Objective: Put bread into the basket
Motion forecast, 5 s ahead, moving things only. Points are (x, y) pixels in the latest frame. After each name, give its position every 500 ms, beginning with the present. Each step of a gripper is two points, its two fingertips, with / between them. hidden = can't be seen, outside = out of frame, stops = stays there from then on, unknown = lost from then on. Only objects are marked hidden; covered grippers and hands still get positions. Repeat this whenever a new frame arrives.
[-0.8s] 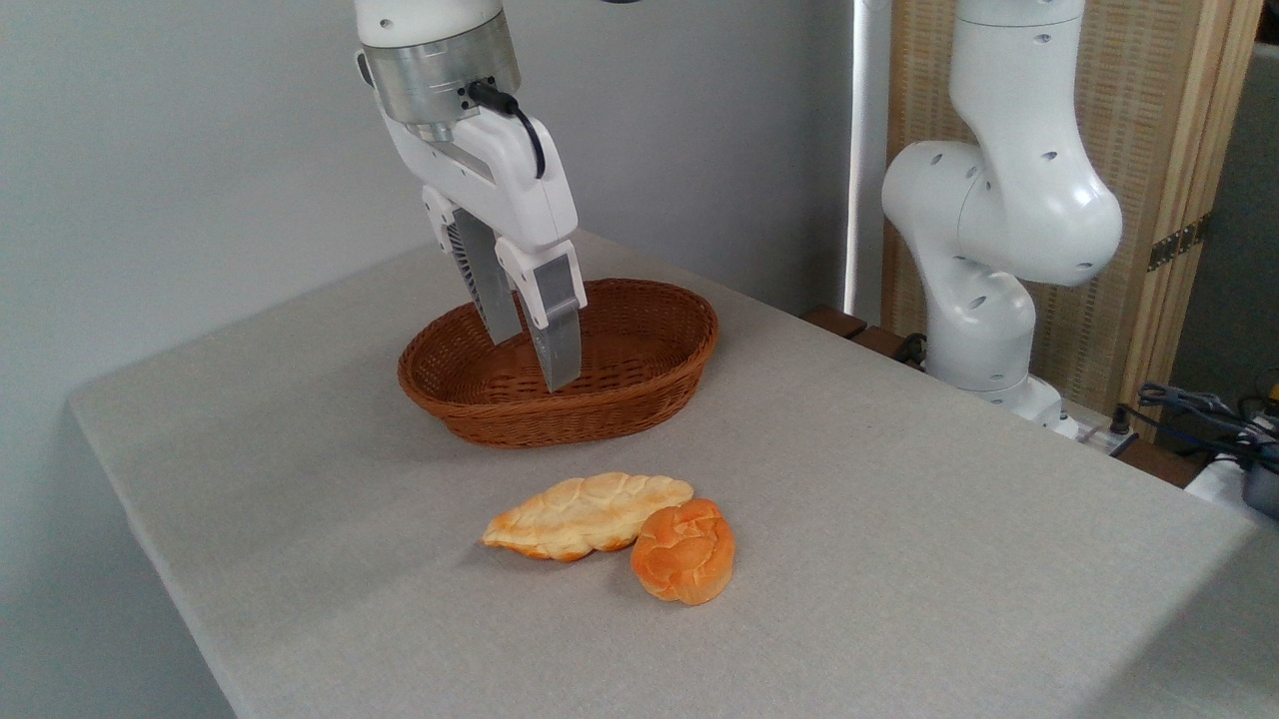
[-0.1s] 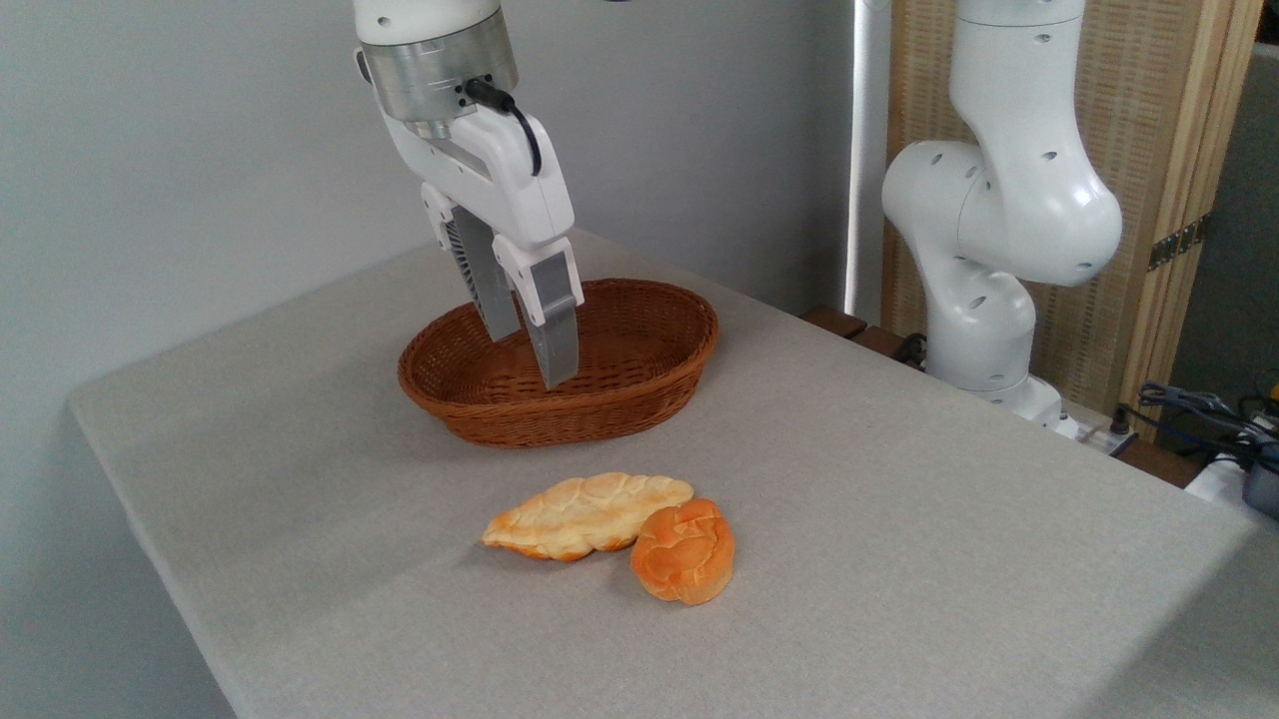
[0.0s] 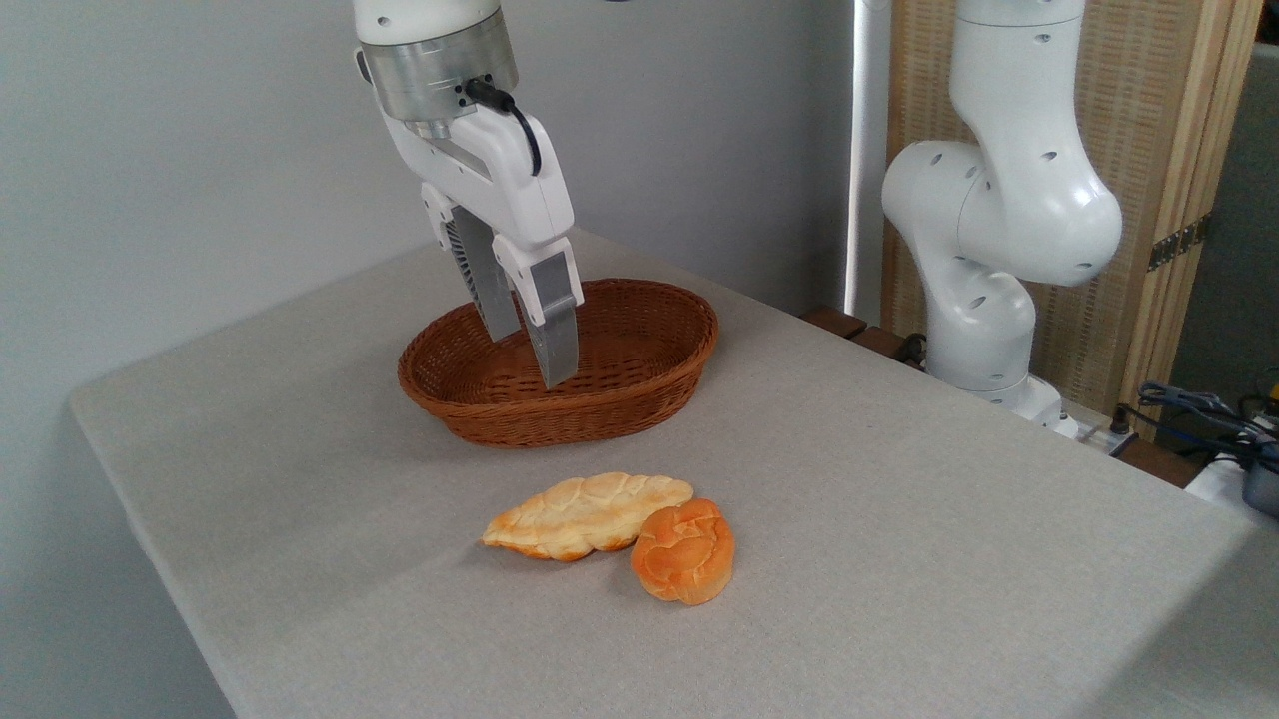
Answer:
round orange bread roll: (683, 551) (683, 551) (683, 551) (683, 551) (683, 551) (683, 551) (681, 550) (643, 520) (544, 395) (518, 340) (528, 352)
robot gripper: (564, 382)/(506, 337) (560, 379)/(506, 336) (608, 427)/(554, 377) (697, 507)/(633, 445) (697, 565)/(637, 501) (702, 579)/(647, 518) (700, 586)/(653, 532) (652, 544)/(621, 505) (549, 413)/(530, 384) (520, 355)/(508, 334) (528, 364)/(516, 344)

